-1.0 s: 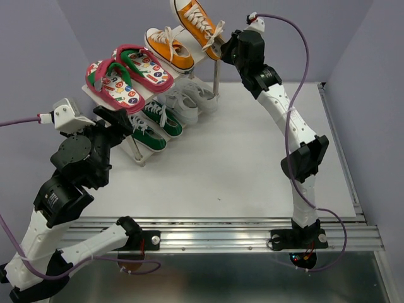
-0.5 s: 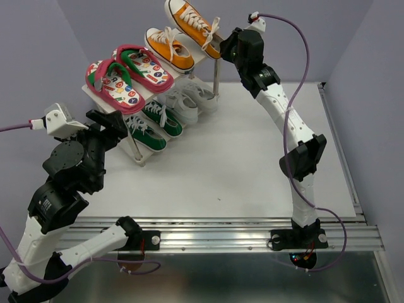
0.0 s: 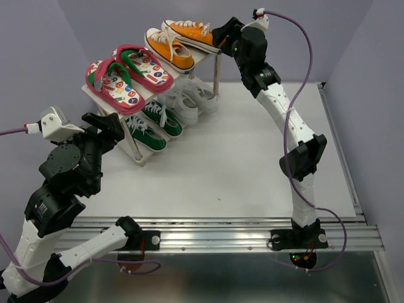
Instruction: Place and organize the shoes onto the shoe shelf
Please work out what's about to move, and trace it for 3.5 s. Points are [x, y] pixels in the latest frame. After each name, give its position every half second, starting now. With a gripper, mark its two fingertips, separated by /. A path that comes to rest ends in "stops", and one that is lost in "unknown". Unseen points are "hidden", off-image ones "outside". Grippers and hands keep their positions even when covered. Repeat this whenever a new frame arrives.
robot's right gripper: [211, 29]/[224, 36] [207, 32]/[226, 39] [209, 37]/[227, 41] [206, 46]/[220, 45] [209, 51]/[223, 48] [201, 48]/[221, 44] [223, 45]/[247, 45] [266, 110]/[290, 117]

